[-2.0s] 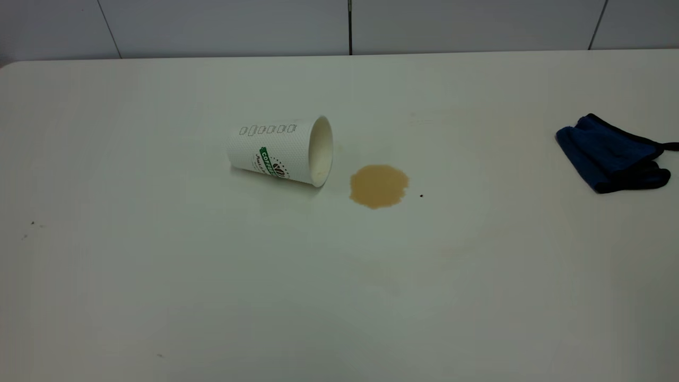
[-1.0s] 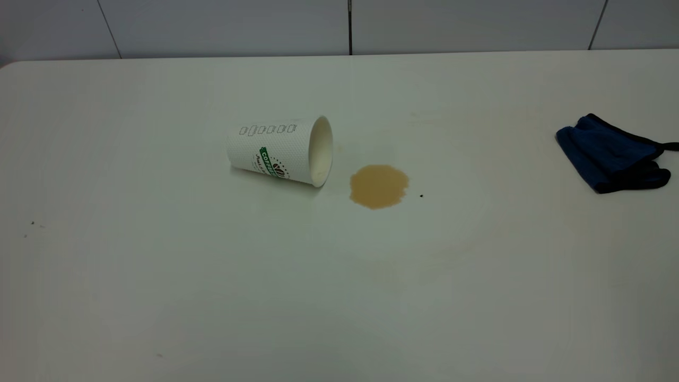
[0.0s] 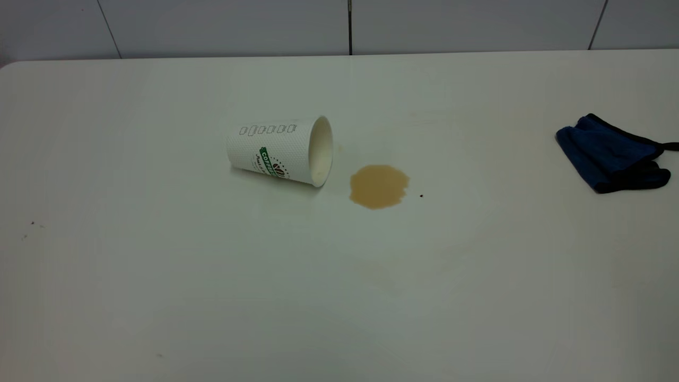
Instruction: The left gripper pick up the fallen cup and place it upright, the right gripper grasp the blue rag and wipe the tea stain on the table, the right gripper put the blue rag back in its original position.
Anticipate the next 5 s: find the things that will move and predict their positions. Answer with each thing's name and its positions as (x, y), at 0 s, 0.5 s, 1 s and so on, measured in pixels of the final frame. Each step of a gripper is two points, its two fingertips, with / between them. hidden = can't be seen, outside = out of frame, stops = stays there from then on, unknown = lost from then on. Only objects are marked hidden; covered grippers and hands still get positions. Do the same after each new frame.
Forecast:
white paper cup: (281, 151) (281, 151) (281, 151) (281, 151) (281, 151) (281, 151) (281, 151) (270, 118) (259, 84) (248, 51) (227, 46)
robot's left gripper: outside outside outside outside (227, 22)/(277, 61) (290, 91)/(328, 129) (290, 105)/(319, 143) (277, 98)/(295, 130) (247, 106)/(248, 107) (246, 9)/(247, 10) outside

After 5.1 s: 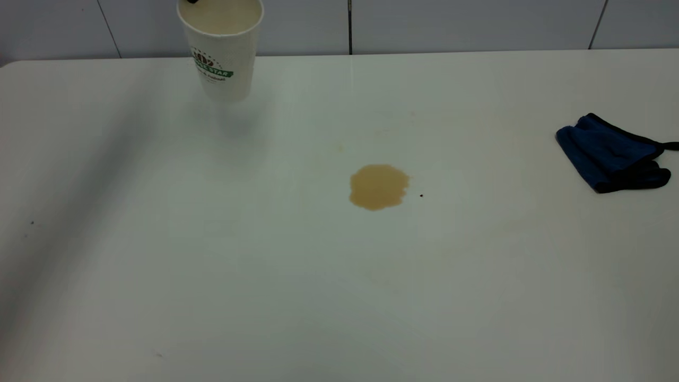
white paper cup: (222, 45) (230, 68) (238, 92) (243, 105) stops
robot's left gripper: outside (212, 48)/(213, 48) (221, 67)/(228, 66) (204, 35)/(240, 29) outside outside outside outside outside outside outside

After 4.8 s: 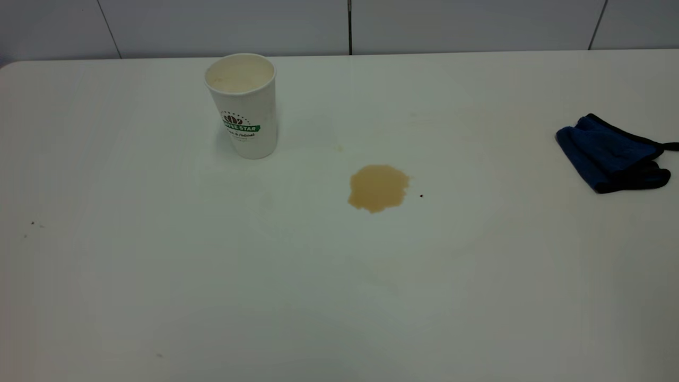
blue rag: (612, 155) (612, 155) (612, 155) (612, 155) (612, 155) (612, 155) (612, 155) (612, 155) (612, 155) (609, 156) (546, 166)
robot's right gripper: outside outside outside outside outside outside (576, 130)/(637, 128) (597, 133)/(651, 133) (614, 152)/(663, 150) (613, 164)/(640, 164) (549, 174)/(554, 174)

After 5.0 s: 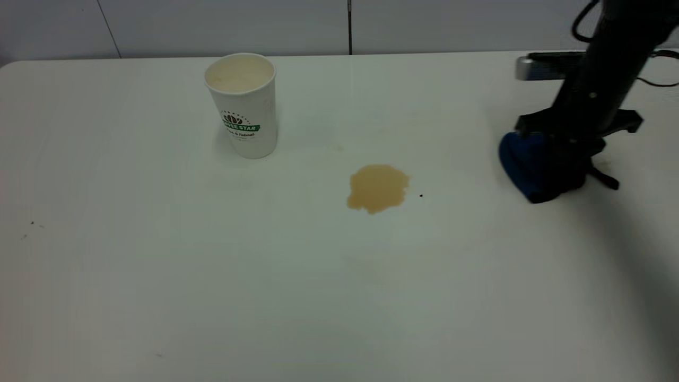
blue rag: (546, 166) (400, 220) (326, 221) (372, 177) (495, 155) (564, 147) stops
robot's right gripper: (549, 174)/(554, 174) (396, 236)/(400, 234) (339, 216)/(343, 213) (379, 169)/(384, 167) (514, 152)/(519, 151) (582, 154)/(609, 153) (581, 93)/(635, 88) outside outside outside outside

